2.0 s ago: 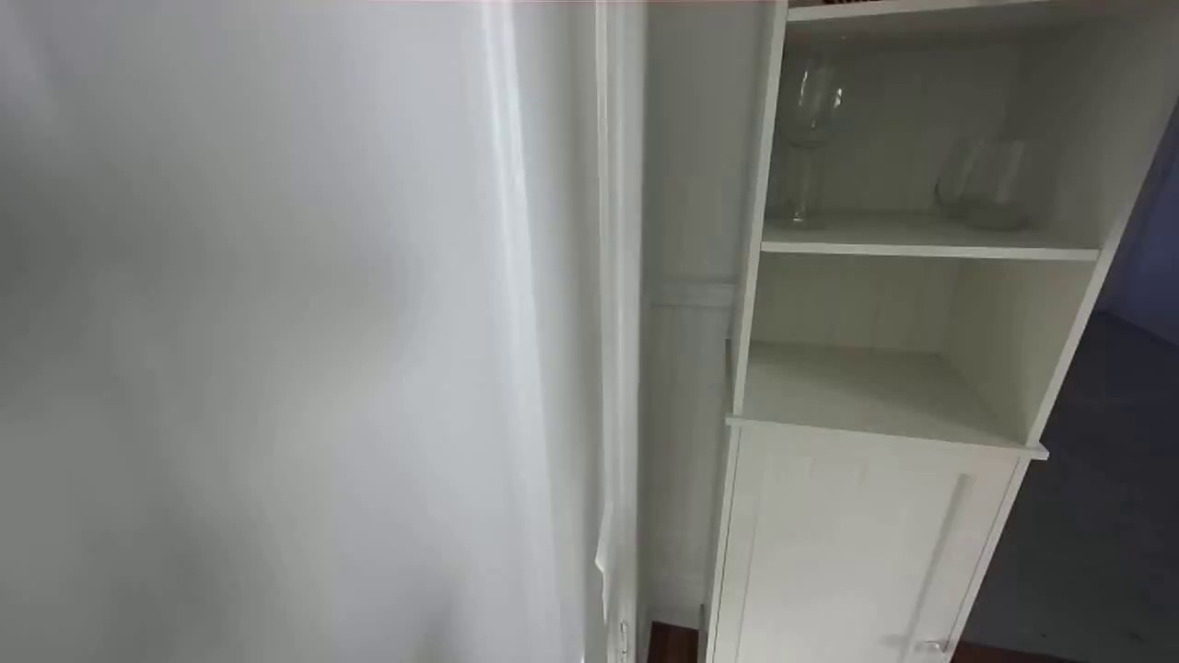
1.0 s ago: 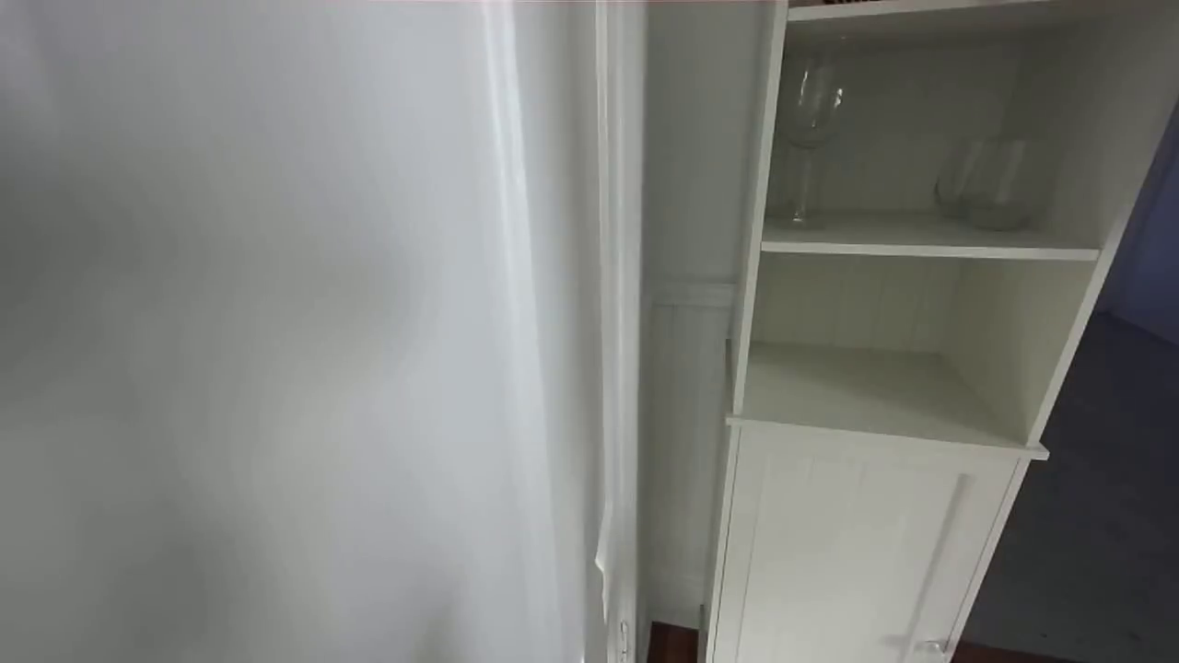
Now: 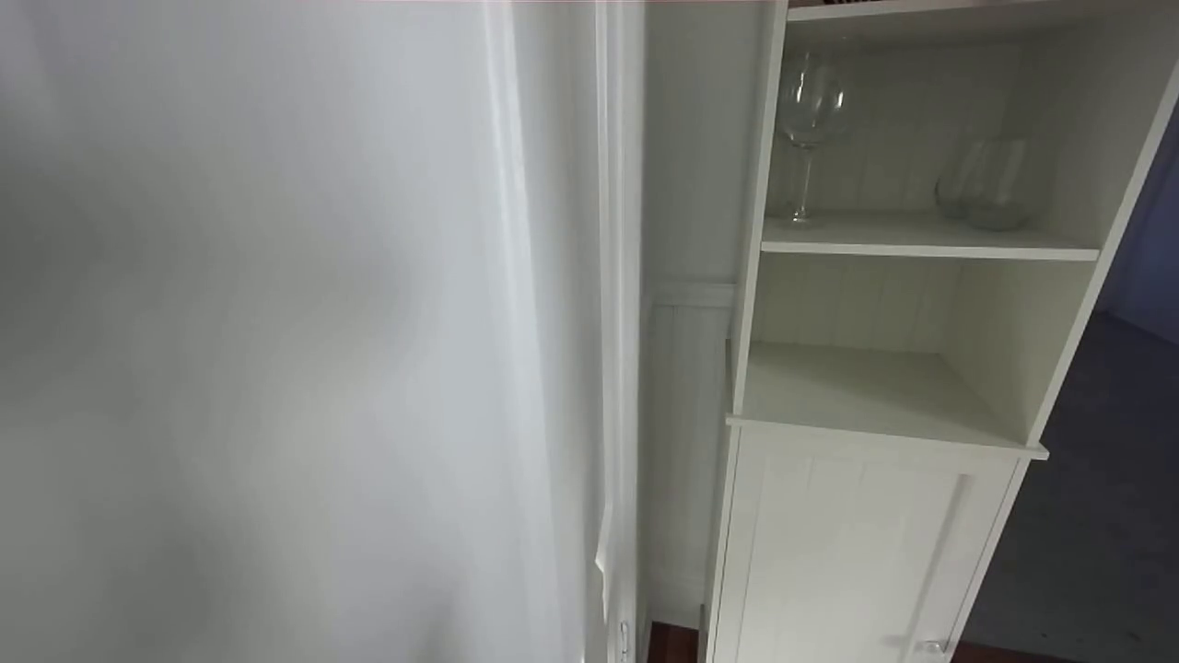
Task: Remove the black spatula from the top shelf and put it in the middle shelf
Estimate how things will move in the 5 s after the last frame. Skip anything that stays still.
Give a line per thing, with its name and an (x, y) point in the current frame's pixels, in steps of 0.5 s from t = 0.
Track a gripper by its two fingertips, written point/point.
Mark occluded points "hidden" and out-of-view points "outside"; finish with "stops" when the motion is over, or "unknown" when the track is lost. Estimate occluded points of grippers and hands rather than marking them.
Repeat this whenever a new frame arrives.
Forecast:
black robot gripper: outside (1164, 98)/(1177, 15) (1109, 75)/(1120, 10) (1040, 46)/(1046, 3) (1007, 25)/(1010, 0) (1006, 16)/(1007, 0) (1006, 7)/(1006, 0) (1008, 0)/(1008, 0) outside outside outside

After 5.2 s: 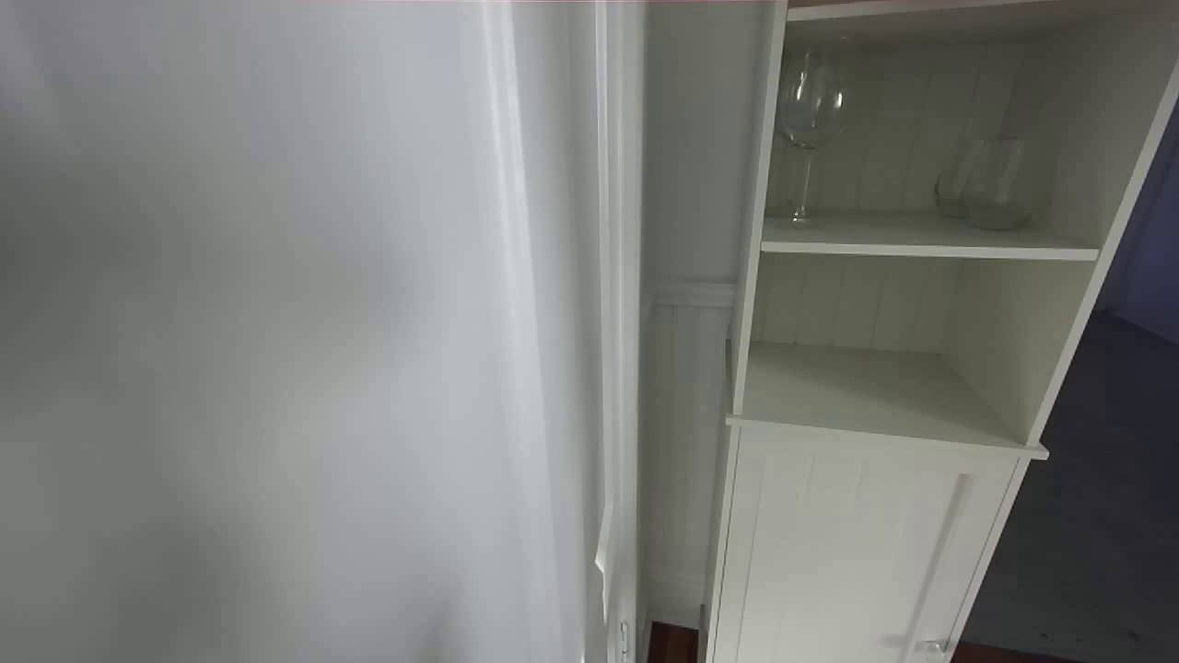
black slotted spatula: hidden (1010, 7) (1022, 64) (990, 137) (958, 165) (931, 183) (918, 194) (911, 197) (913, 207) stops
black robot gripper: outside outside outside outside (1105, 138)/(1110, 122) (1030, 171)/(1031, 157) (990, 189)/(990, 176) (972, 207)/(972, 188) (980, 246)/(975, 195) (986, 278)/(978, 201) outside

